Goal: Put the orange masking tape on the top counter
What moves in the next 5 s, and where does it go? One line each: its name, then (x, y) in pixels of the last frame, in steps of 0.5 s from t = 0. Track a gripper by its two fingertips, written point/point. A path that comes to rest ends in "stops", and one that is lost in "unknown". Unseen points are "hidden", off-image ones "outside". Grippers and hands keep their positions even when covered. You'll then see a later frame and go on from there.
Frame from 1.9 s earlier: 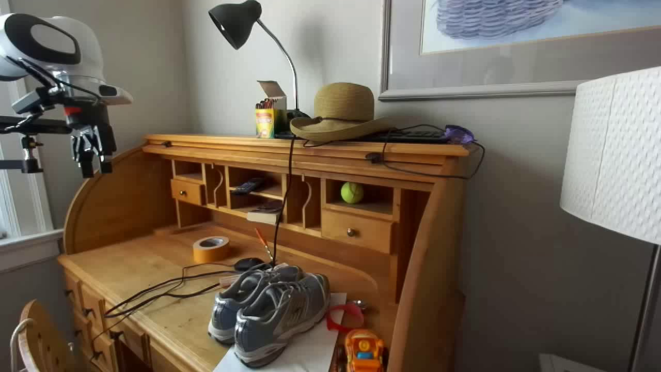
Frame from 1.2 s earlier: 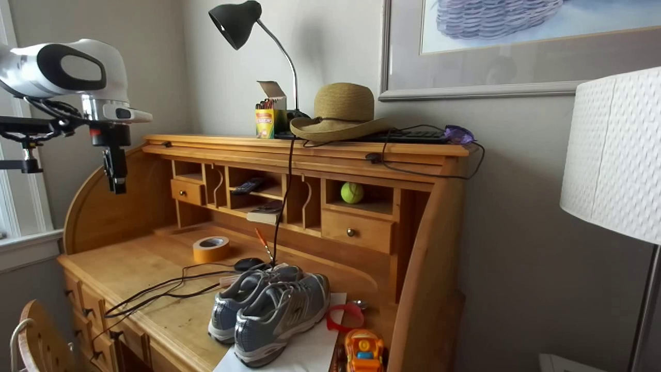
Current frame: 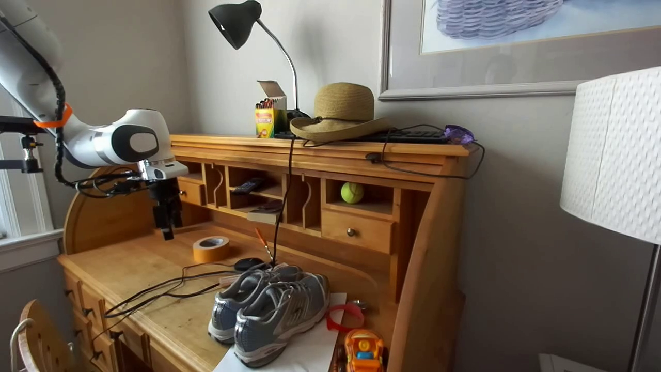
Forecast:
orange masking tape roll: (212, 249) (212, 249) (212, 249) (212, 249) (211, 249) (205, 253) (199, 251) (190, 220) (181, 188) (176, 161) (180, 138)
gripper: (172, 239)/(180, 228) (191, 246)/(204, 230) (203, 252)/(215, 236) (202, 257)/(214, 243) (208, 260)/(215, 253) (205, 263)/(209, 259) (194, 267)/(197, 262) (184, 244)/(187, 237) (173, 208)/(175, 200) (171, 182)/(171, 175) (183, 162)/(182, 154)

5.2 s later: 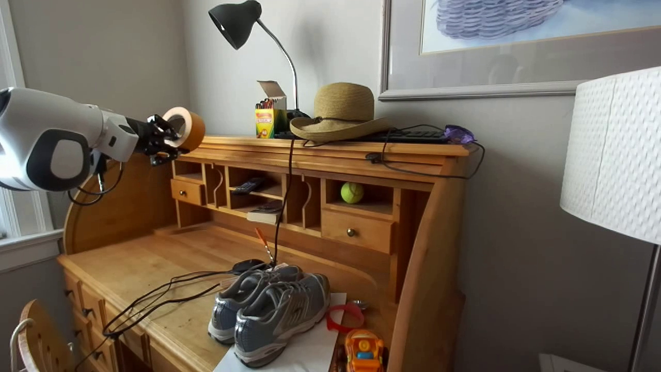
orange masking tape roll: (184, 129) (193, 113) (198, 116) (216, 101) (225, 101) (230, 109) (234, 117) (233, 106) (231, 95) (235, 100) (238, 102)
yellow crayon box: (271, 115) (271, 115) (271, 115) (271, 115) (275, 114) (282, 113) (288, 112) stops
gripper: (186, 152)/(185, 144) (194, 136)/(194, 128) (200, 138)/(199, 130) (221, 119)/(220, 111) (240, 118)/(239, 112) (265, 121)/(263, 116) (247, 128)/(243, 124) (251, 118)/(247, 116) (241, 95)/(238, 95) (245, 101)/(242, 102) (246, 94)/(243, 96)

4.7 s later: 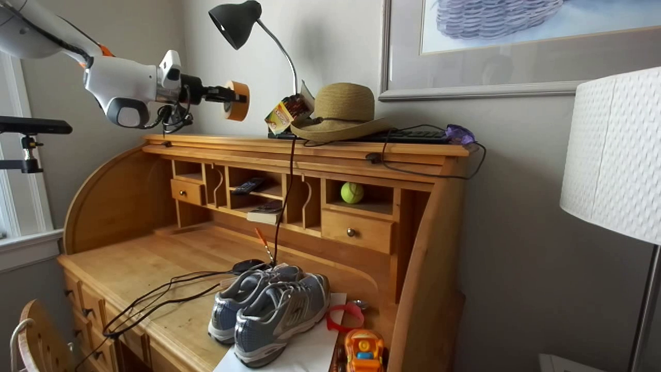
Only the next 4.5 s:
orange masking tape roll: (237, 101) (238, 102) (242, 110) (245, 115) (246, 118) (246, 119) (246, 119) (244, 119) (242, 119) (239, 120)
gripper: (246, 99)/(243, 100) (246, 95)/(244, 98) (249, 100)/(248, 105) (250, 102)/(249, 108) (252, 104)/(251, 109) (253, 104)/(252, 110) (252, 97)/(249, 112) (246, 93)/(242, 114) (226, 86)/(220, 107) (208, 70)/(198, 87)

